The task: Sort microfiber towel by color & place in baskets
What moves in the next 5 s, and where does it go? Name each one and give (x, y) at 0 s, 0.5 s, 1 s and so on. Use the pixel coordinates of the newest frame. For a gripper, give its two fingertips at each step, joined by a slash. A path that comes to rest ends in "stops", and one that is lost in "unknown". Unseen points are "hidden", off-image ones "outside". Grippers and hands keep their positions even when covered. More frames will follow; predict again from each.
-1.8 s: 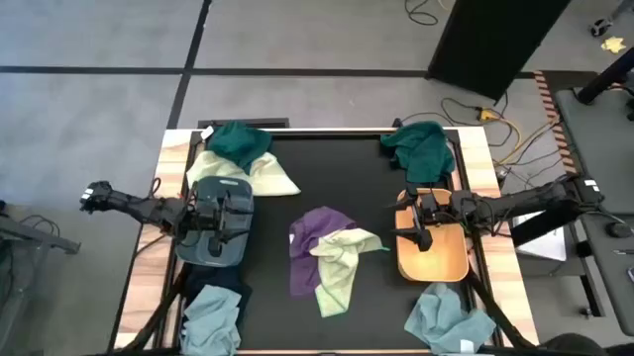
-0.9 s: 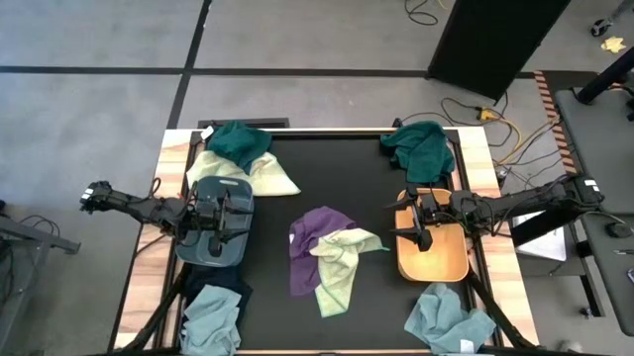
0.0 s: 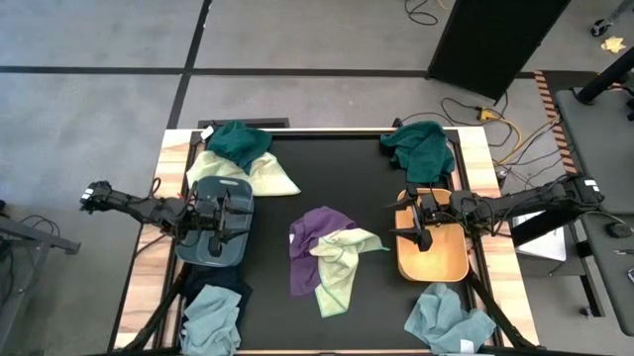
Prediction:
pale yellow towel: (244, 174) (244, 174) (244, 174) (244, 174) (244, 174) (244, 174) (244, 174) (244, 174) (244, 175) (248, 172) (255, 161)
dark teal towel: (239, 144) (239, 144) (239, 144) (239, 144) (239, 144) (239, 144) (239, 144) (239, 144) (239, 145) (246, 147) (258, 150)
left gripper: (253, 213)/(250, 230) (253, 213)/(250, 230) (252, 212)/(250, 230) (253, 203)/(254, 221) (255, 189)/(261, 204) (260, 178)/(268, 192) (277, 181)/(276, 196) (294, 185)/(283, 200) (295, 190)/(287, 199) (290, 191)/(287, 194) (267, 163)/(265, 166)
right gripper: (386, 207)/(389, 231) (389, 205)/(393, 228) (401, 196)/(409, 221) (406, 193)/(415, 219) (406, 193)/(414, 219) (405, 193)/(413, 219) (403, 195)/(411, 219) (401, 196)/(410, 220) (400, 197)/(409, 221) (402, 194)/(408, 218) (405, 187)/(407, 209)

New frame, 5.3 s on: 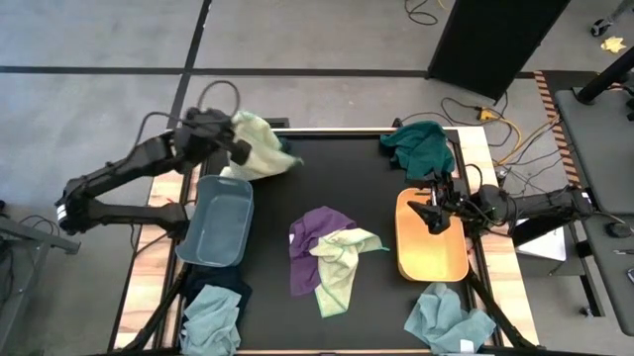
pale yellow towel: (257, 149) (239, 136) (207, 181) (174, 226) (231, 186) (198, 198) (210, 207) (218, 212) stops
left gripper: (238, 125)/(237, 129) (217, 103)/(216, 107) (183, 136)/(182, 141) (149, 170)/(149, 175) (201, 162)/(201, 166) (177, 170)/(177, 173) (202, 186)/(202, 189) (222, 193)/(218, 205) (232, 200)/(224, 217) (240, 212)/(231, 226) (242, 211)/(236, 219)

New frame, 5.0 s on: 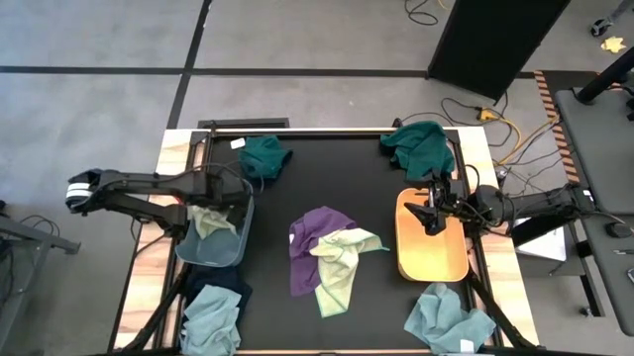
pale yellow towel: (342, 265) (342, 265) (342, 265) (342, 265) (342, 265) (342, 265) (342, 265) (341, 266) (337, 272) (345, 273) (341, 215)
purple towel: (318, 247) (318, 247) (318, 247) (318, 247) (318, 247) (318, 247) (318, 247) (318, 247) (318, 250) (328, 259) (330, 262)
left gripper: (243, 212)/(237, 220) (238, 209)/(232, 215) (238, 205)/(229, 213) (242, 205)/(232, 217) (255, 212)/(245, 229) (267, 217)/(259, 240) (274, 214)/(268, 237) (282, 212)/(278, 234) (290, 212)/(287, 232) stops
right gripper: (401, 182)/(403, 204) (401, 182)/(403, 204) (401, 182)/(403, 204) (401, 182)/(403, 204) (401, 183)/(403, 204) (397, 186)/(399, 208) (373, 207)/(377, 231) (351, 228)/(356, 252) (345, 242)/(349, 254) (348, 243)/(350, 247) (348, 195)/(349, 199)

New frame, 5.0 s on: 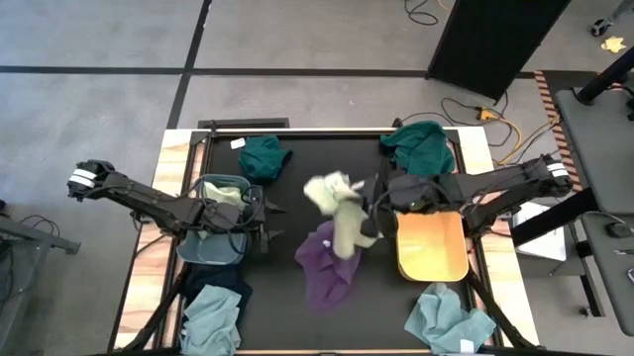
pale yellow towel: (341, 211) (326, 179) (323, 187) (321, 195) (318, 203) (313, 202) (307, 202) (266, 209) (224, 216) (206, 231) (194, 247)
left gripper: (287, 212)/(285, 231) (284, 212)/(282, 231) (293, 210)/(290, 230) (302, 208)/(297, 229) (311, 206)/(304, 227) (302, 211)/(298, 225) (294, 216)/(292, 222) (252, 224)/(249, 228) (214, 225)/(211, 228) (200, 236)/(197, 239) (192, 249)/(189, 251)
right gripper: (348, 192)/(349, 196) (330, 177)/(331, 181) (333, 188)/(336, 198) (336, 199)/(341, 215) (340, 210)/(346, 232) (341, 210)/(347, 233) (342, 210)/(348, 234) (344, 210)/(350, 234) (345, 210)/(351, 234) (346, 211)/(352, 236) (349, 214)/(354, 237)

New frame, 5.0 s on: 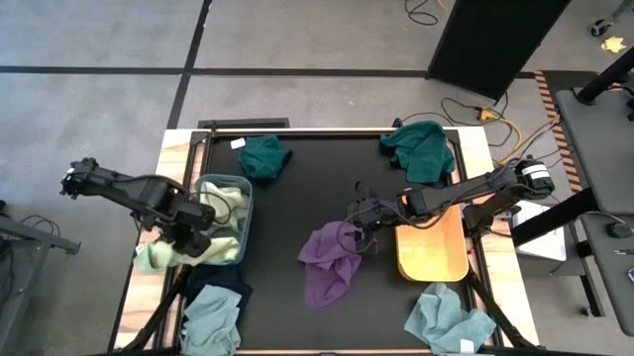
pale yellow towel: (220, 210) (220, 210) (232, 213) (232, 213) (232, 214) (232, 213) stops
pale yellow towel: (194, 247) (206, 227) (240, 215) (245, 206) (252, 196) (248, 204) (242, 217) (241, 222) (241, 224) (240, 226) (233, 230)
blue plastic basket: (218, 220) (219, 220) (232, 221) stops
left gripper: (192, 249)/(189, 251) (207, 237)/(204, 240) (239, 231)/(230, 237) (245, 209)/(236, 226) (250, 193)/(246, 199) (242, 212)/(240, 215) (232, 241)/(228, 244) (240, 236)/(234, 246) (252, 224)/(244, 243) (260, 223)/(251, 243) (244, 251)/(234, 260)

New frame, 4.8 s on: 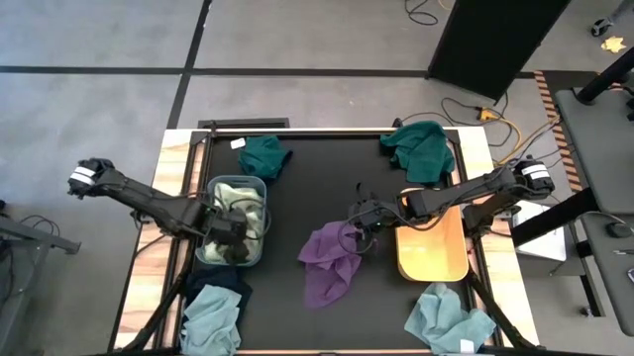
dark teal towel: (420, 151) (420, 151) (420, 151) (420, 151) (420, 151) (420, 151) (420, 152) (420, 152) (417, 152) (400, 152) (366, 205)
left gripper: (244, 250)/(235, 259) (244, 252)/(234, 262) (248, 232)/(239, 252) (250, 216)/(242, 243) (245, 216)/(238, 242) (241, 216)/(234, 240) (244, 216)/(237, 241) (246, 216)/(239, 242) (249, 216)/(242, 242) (251, 211)/(242, 234) (250, 203)/(236, 225)
right gripper: (349, 214)/(354, 238) (350, 215)/(355, 238) (350, 215)/(355, 238) (350, 215)/(355, 238) (350, 214)/(355, 238) (351, 214)/(355, 237) (364, 189)/(365, 210) (378, 164)/(376, 183) (385, 146)/(382, 161) (371, 155)/(370, 161) (380, 195)/(381, 199)

